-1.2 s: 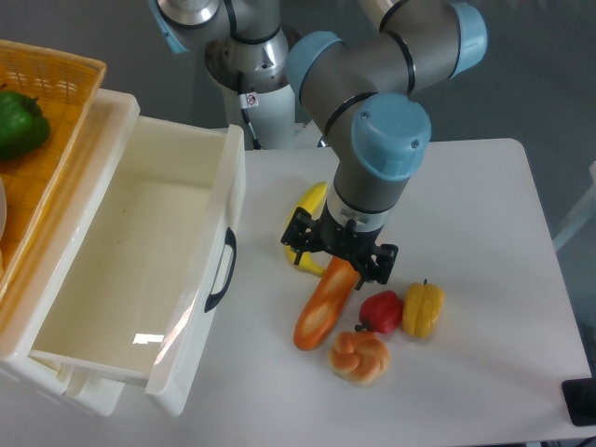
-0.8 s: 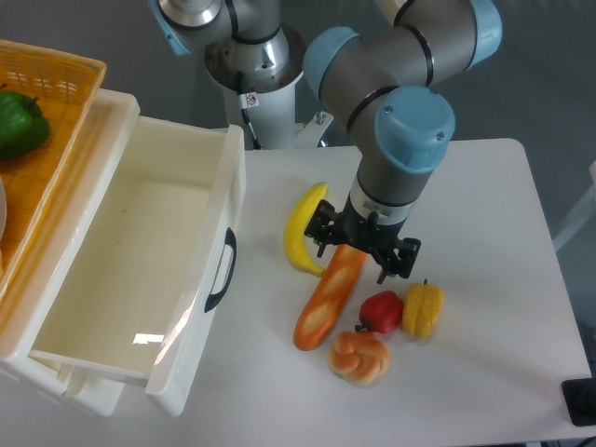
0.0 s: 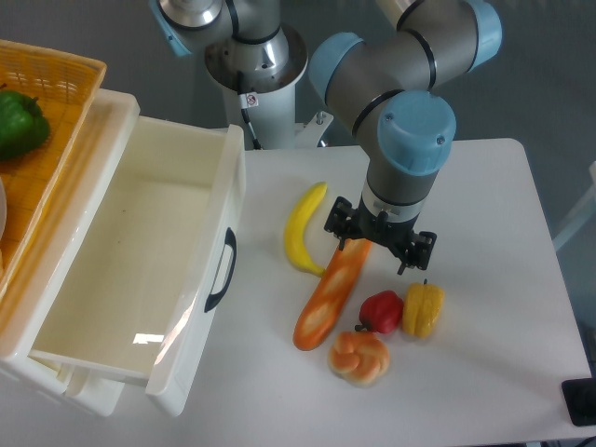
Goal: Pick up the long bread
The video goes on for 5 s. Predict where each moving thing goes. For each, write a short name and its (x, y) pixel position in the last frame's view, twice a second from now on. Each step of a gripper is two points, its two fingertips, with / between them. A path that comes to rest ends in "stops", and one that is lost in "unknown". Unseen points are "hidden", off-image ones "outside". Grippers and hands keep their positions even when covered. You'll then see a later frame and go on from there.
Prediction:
long baguette bread: (332, 291) (332, 291) (332, 291) (332, 291) (332, 291) (332, 291) (332, 291) (336, 293) (342, 296) (349, 299) (349, 299)
gripper: (400, 266)/(346, 243) (387, 278)/(334, 258) (373, 270)/(325, 250) (364, 267)/(318, 247) (368, 268)/(324, 247) (370, 282)/(327, 261) (367, 286)/(324, 265) (365, 287)/(328, 271) (351, 285)/(341, 281) (349, 285)/(349, 285) (352, 282)/(352, 282)

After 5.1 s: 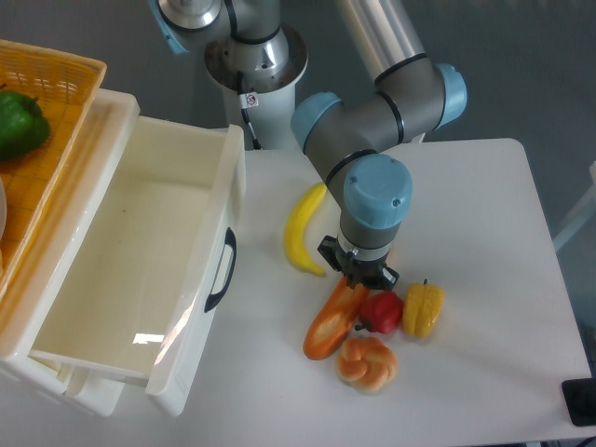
gripper: (352, 282)/(352, 282) (371, 307)/(325, 282) (359, 316)/(314, 292) (377, 287)/(335, 263) (376, 279)/(336, 254) (378, 282)/(338, 257) (382, 283)/(342, 257) (380, 283)/(340, 257) (375, 281)/(344, 261) (360, 272)/(360, 272) (362, 273)/(362, 273)

